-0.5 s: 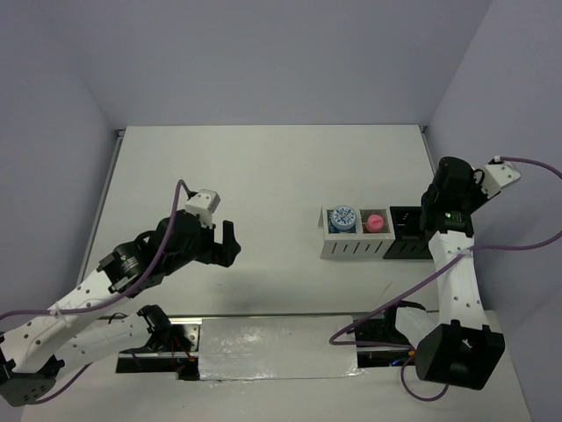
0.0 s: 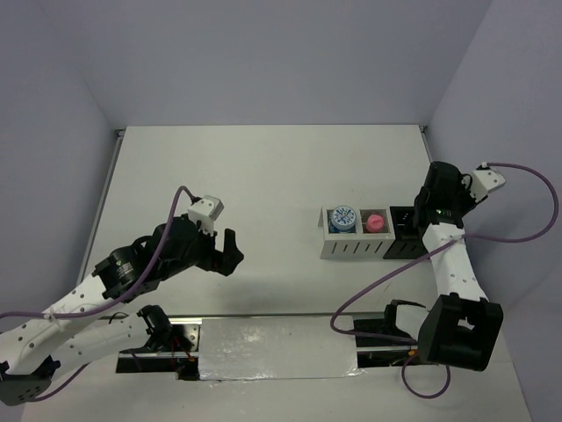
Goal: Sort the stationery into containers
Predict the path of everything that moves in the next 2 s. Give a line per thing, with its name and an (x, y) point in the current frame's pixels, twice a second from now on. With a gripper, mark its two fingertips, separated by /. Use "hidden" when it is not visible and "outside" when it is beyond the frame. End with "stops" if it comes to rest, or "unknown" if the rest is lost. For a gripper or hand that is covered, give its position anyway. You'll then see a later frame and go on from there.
robot's left gripper: (215, 243)/(243, 254) (217, 244)/(246, 256) (211, 241)/(242, 250) (145, 192)/(183, 182) (69, 227)/(111, 208)
robot's right gripper: (472, 201)/(476, 207) (466, 201)/(474, 213) (445, 179)/(467, 205) (409, 173)/(447, 183) (432, 240)/(473, 242)

